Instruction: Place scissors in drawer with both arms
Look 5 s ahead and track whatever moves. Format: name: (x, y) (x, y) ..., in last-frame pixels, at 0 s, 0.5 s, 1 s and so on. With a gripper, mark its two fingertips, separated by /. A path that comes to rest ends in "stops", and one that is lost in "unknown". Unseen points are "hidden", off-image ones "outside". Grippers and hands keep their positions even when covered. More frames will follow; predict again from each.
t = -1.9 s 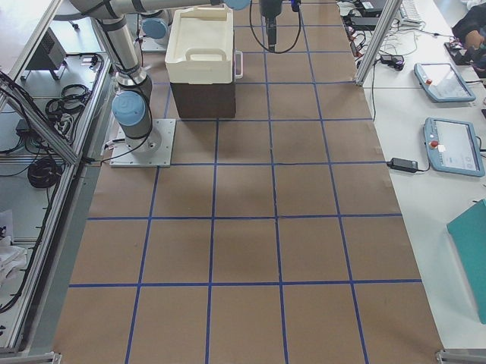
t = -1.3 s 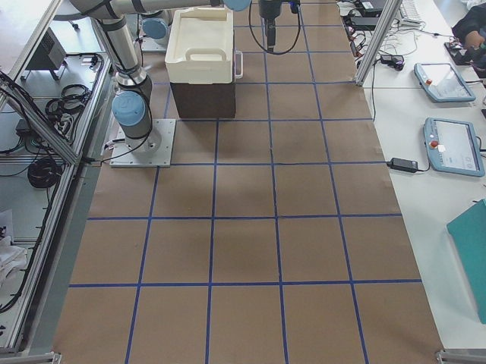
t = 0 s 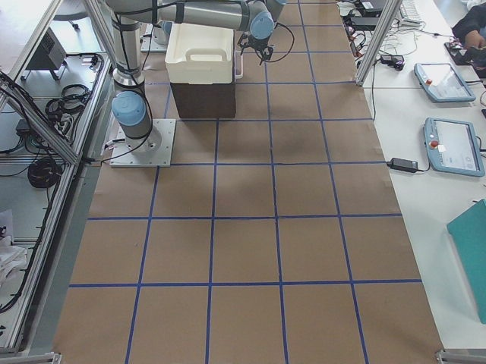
wooden drawer with white handle: (216, 67) (216, 67) (216, 67) (217, 67) (221, 67) (226, 67) (231, 68) (239, 68) (246, 69) (251, 69) (253, 69)
robot's left gripper: outside outside outside (272, 2)/(258, 2) (275, 8)/(262, 9) (275, 11)/(262, 12) (275, 12)/(262, 12) (274, 13)/(262, 13) stops
robot's right gripper: (242, 56)/(259, 64) (242, 65)/(260, 70) (240, 65)/(258, 69) (241, 66)/(259, 70) (243, 67)/(260, 71) (250, 67)/(264, 69) (256, 67)/(267, 68) (265, 67)/(277, 68) (274, 69)/(286, 70) (277, 70)/(289, 71) (279, 70)/(291, 71)

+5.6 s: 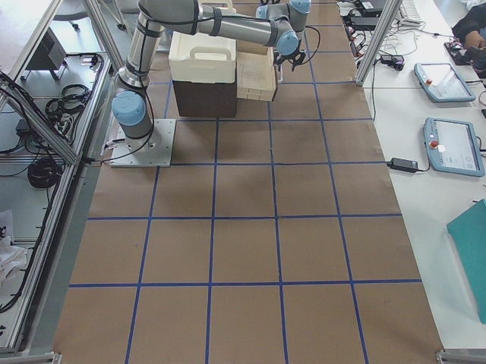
robot's left gripper: (270, 14)/(266, 14) (271, 11)/(267, 11) (269, 10)/(269, 10) (271, 12)/(265, 12) (273, 13)/(263, 13) (273, 14)/(263, 14) (271, 15)/(264, 15) (270, 15)/(266, 15) (272, 10)/(267, 10) (273, 6)/(267, 6) (269, 4)/(264, 3)
robot's right gripper: (279, 71)/(292, 71) (279, 68)/(298, 68) (280, 68)/(298, 68) (282, 69)/(296, 69) (283, 69)/(295, 69) (282, 58)/(302, 57) (278, 43)/(297, 50) (270, 38)/(282, 50) (269, 36)/(272, 50) (265, 35)/(268, 49) (263, 34)/(266, 48)

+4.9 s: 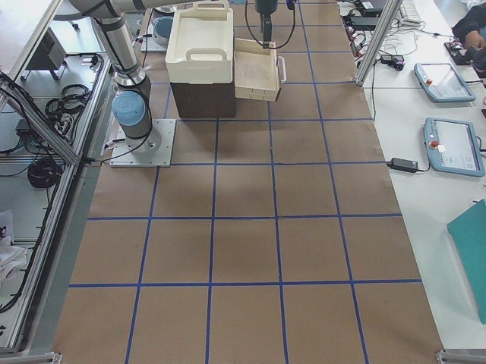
orange-handled scissors: hidden hidden hidden (251, 30) (251, 41) (251, 52) (251, 58) (251, 61) stops
robot's left gripper: (270, 4)/(265, 3) (266, 8)/(260, 8) (258, 21)/(252, 21) (254, 32)/(248, 32) (255, 45)/(248, 46) (253, 54)/(247, 54) (252, 58)/(246, 59) (252, 61)/(246, 61) (254, 62)/(248, 62) (255, 62)/(248, 63) (260, 59)/(243, 61)

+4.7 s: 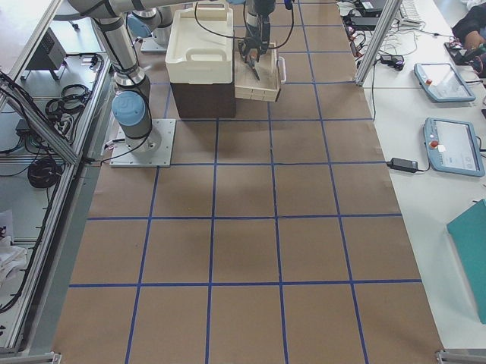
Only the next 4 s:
robot's left gripper: (257, 62)/(246, 62) (262, 54)/(244, 56) (266, 26)/(248, 29) outside/(256, 0) outside outside stops

